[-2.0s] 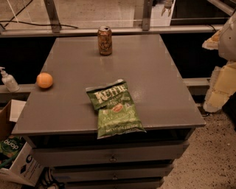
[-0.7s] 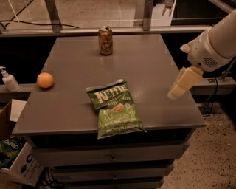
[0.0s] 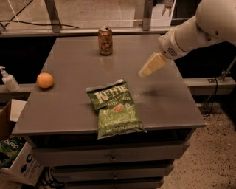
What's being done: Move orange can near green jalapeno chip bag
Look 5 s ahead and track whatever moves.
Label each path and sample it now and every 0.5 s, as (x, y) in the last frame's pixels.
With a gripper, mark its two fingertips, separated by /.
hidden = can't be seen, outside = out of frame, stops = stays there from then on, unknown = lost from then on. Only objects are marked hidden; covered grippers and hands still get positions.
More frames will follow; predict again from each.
orange soda can: (105, 41) (105, 41) (105, 41) (105, 41) (105, 41) (105, 41) (105, 41) (105, 41) (105, 41) (110, 38) (114, 36)
robot gripper: (141, 75)/(159, 38) (134, 70)/(152, 37) (126, 65)/(146, 36) (121, 60)/(141, 35) (115, 54)/(137, 32) (106, 50)/(128, 31) (100, 50)/(118, 33) (96, 50)/(110, 36) (98, 47)/(104, 39) (104, 45)/(109, 36) (109, 44)/(113, 34)

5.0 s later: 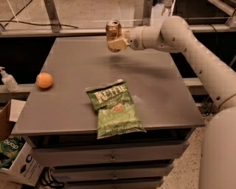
orange soda can: (114, 36) (120, 40) (130, 46) (140, 59) (149, 69) (151, 76) (151, 78) stops
robot gripper: (109, 44)/(113, 34) (115, 49)/(120, 36) (123, 56)/(129, 43) (134, 69)/(140, 54) (143, 79)/(149, 65) (145, 86)/(151, 71) (145, 88)/(152, 74) (145, 88)/(152, 74) (145, 90)/(152, 74) (146, 94)/(152, 72) (149, 102)/(152, 68)

